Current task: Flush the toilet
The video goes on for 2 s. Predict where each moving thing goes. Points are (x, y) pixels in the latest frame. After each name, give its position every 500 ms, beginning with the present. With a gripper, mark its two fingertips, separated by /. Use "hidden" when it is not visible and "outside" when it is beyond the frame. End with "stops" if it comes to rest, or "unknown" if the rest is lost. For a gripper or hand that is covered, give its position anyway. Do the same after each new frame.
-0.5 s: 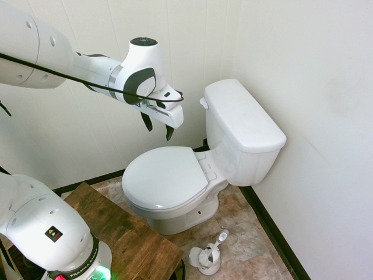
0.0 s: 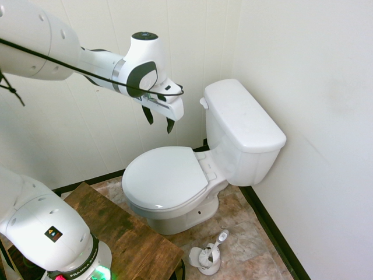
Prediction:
robot gripper: (151, 124)/(169, 134) (169, 110)/(183, 118) (187, 96)/(197, 103) (199, 99)/(204, 103) (202, 100)/(203, 101)

